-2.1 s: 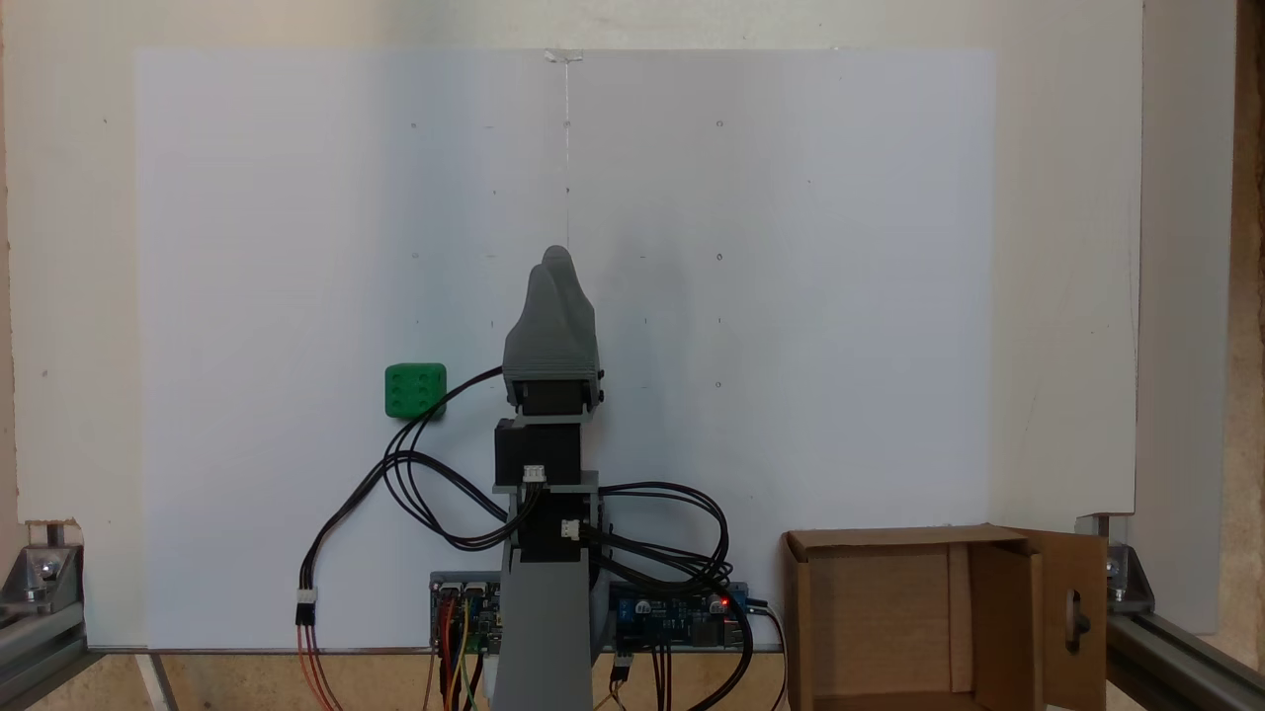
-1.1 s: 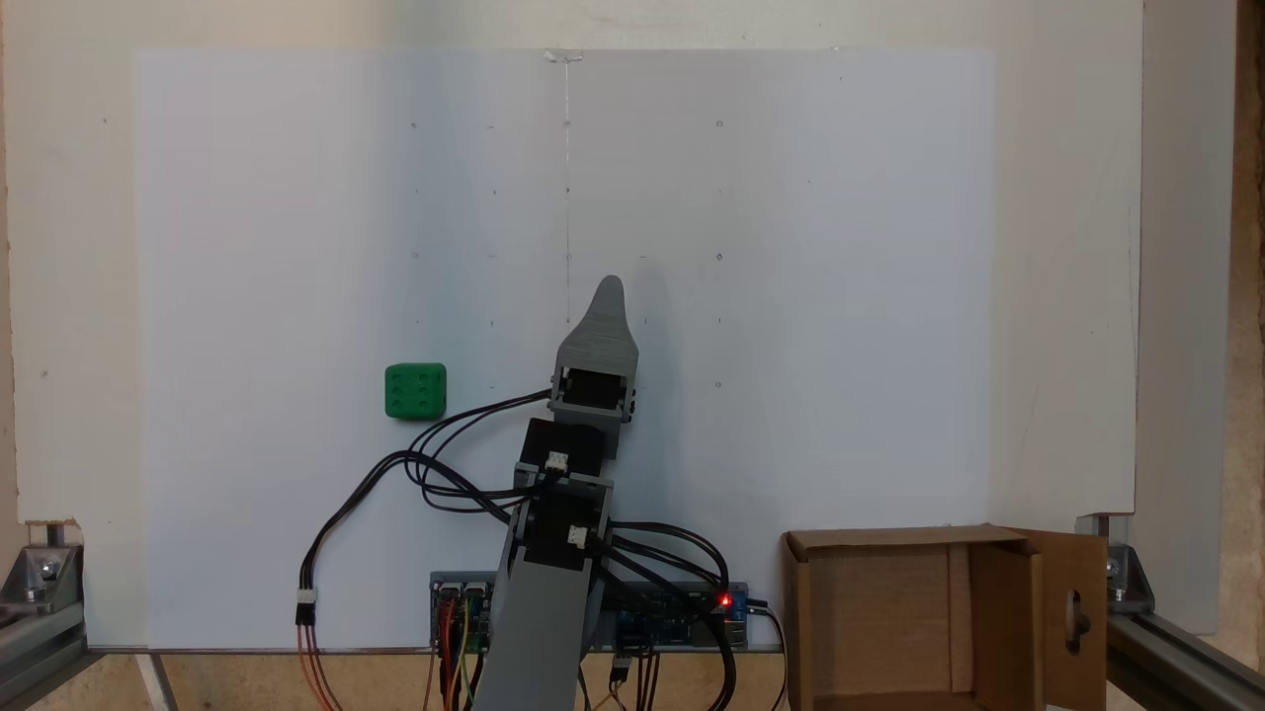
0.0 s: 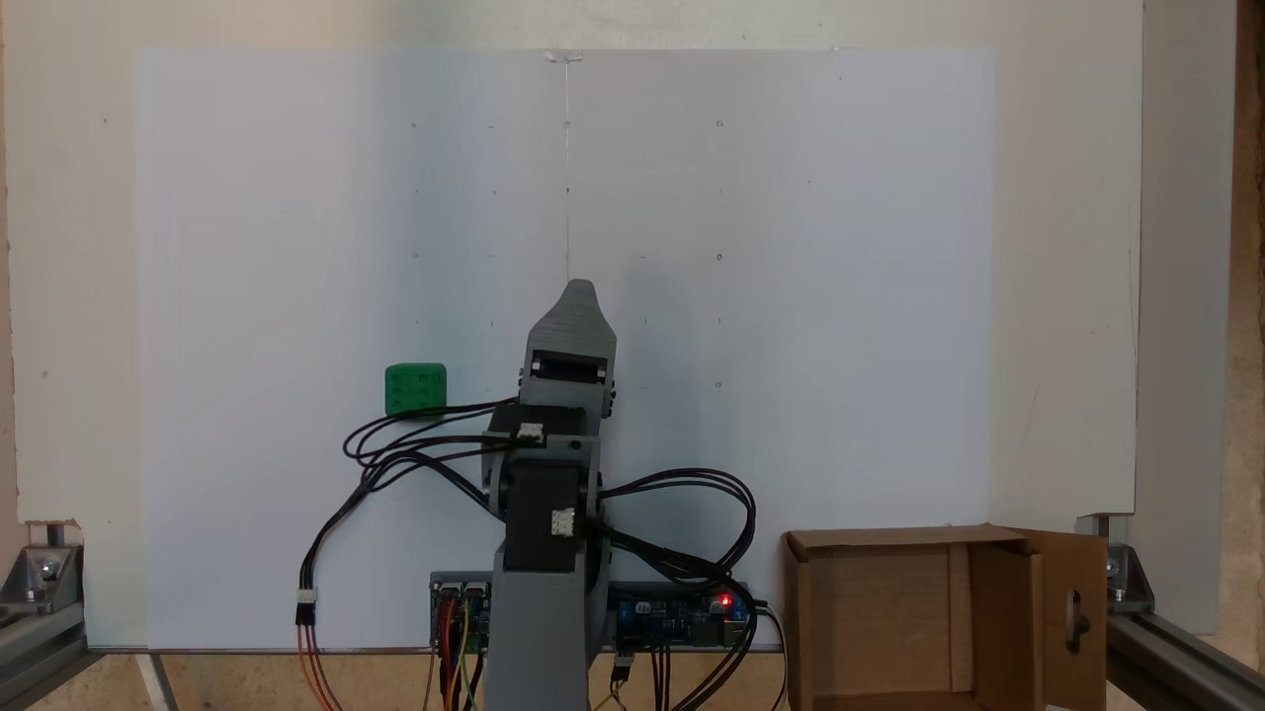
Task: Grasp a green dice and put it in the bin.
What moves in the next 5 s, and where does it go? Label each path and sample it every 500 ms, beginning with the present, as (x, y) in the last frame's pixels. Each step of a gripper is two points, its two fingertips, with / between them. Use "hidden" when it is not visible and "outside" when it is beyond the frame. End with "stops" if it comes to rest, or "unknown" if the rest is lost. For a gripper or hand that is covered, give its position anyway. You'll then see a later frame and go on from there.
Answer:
grey robot gripper: (581, 280)/(571, 355) (510, 310)/(516, 407) (480, 309)/(476, 413) (413, 299)/(414, 409) (399, 310)/(403, 417) (406, 317)/(405, 420) (414, 324)/(407, 422) (398, 315)/(397, 416) (387, 309)/(389, 412) (388, 312)/(389, 414) (396, 322)/(393, 421)

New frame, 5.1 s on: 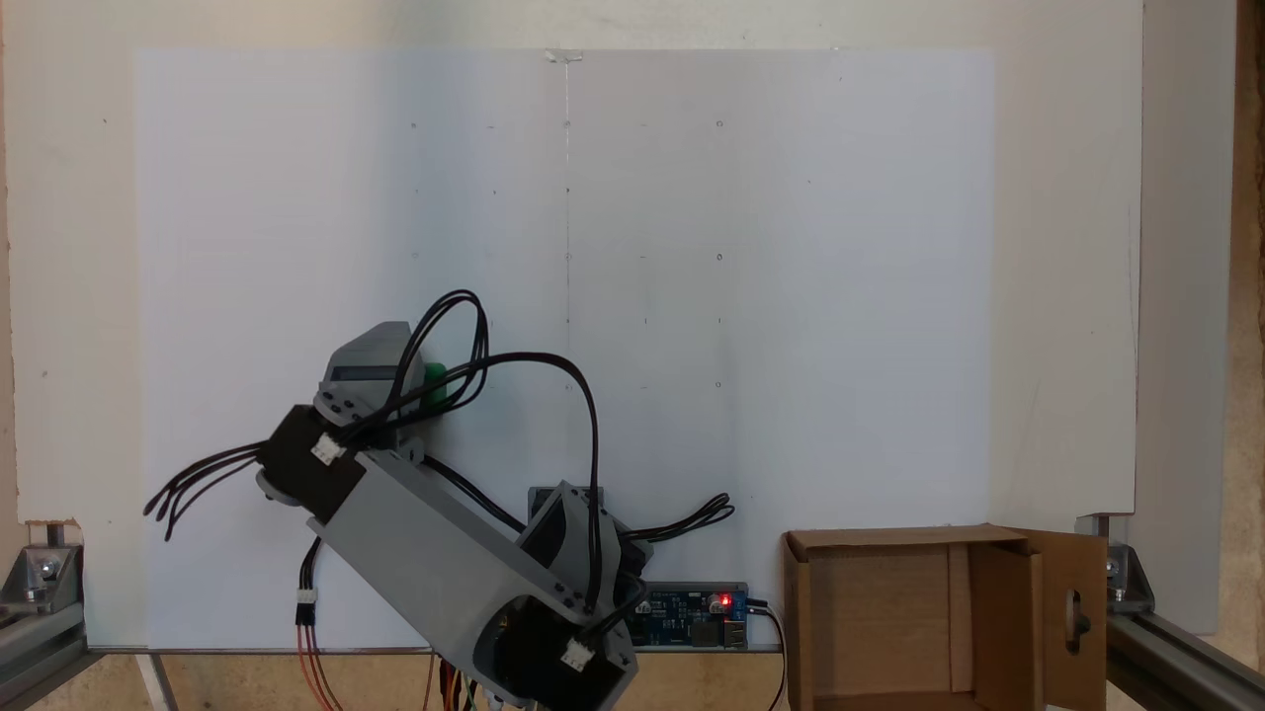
grey robot gripper: (397, 324)/(393, 423) (411, 334)/(405, 429) (399, 331)/(399, 429) (391, 328)/(395, 429) (397, 327)/(402, 427) (412, 329)/(414, 422) (414, 334)/(415, 420) (415, 344)/(415, 419) (417, 364)/(415, 419) (420, 356)/(417, 410) (449, 297)/(441, 352)

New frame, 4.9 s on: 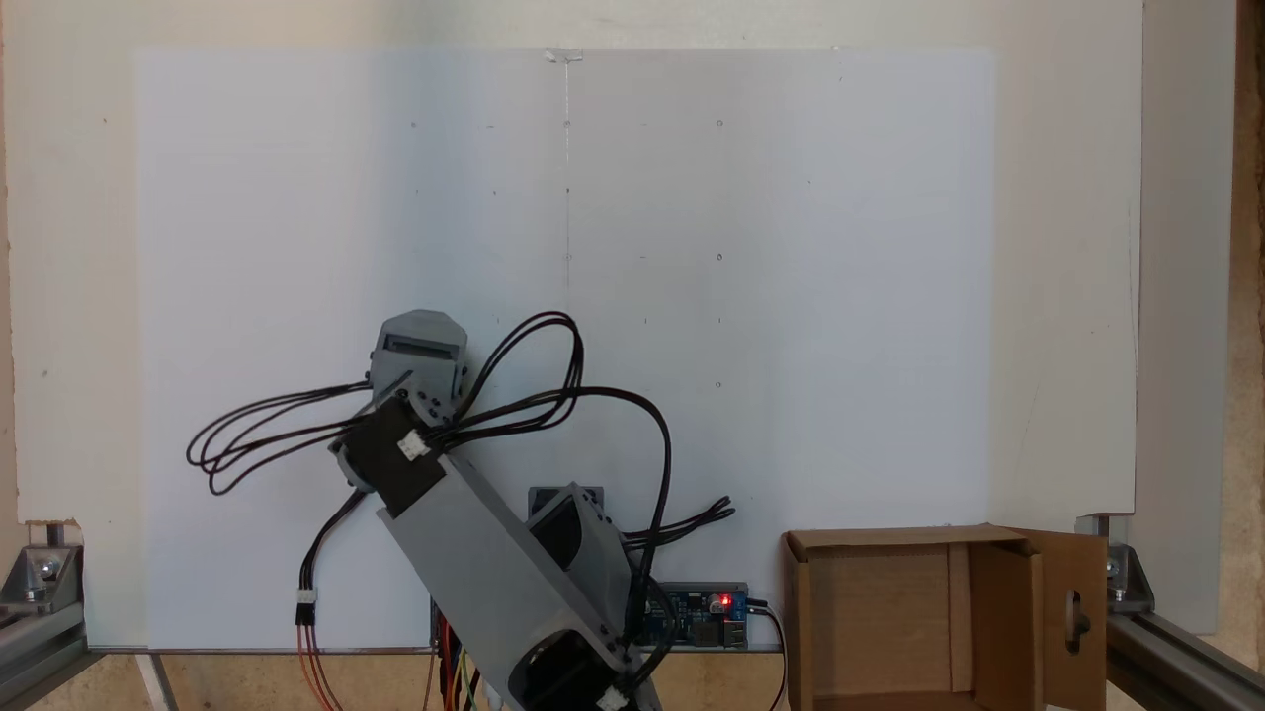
green dice: hidden hidden (779, 310) (923, 585) (899, 664) (933, 681) stops
grey robot gripper: (431, 320)/(425, 375) (524, 207)/(506, 259) (800, 280)/(765, 324) (961, 589)/(901, 589) (935, 671)/(874, 656) (1000, 695)/(903, 673) (1077, 352)/(980, 411) (897, 295)/(841, 346) (718, 238)/(701, 282) (538, 182)/(561, 217) (549, 221)/(571, 235)

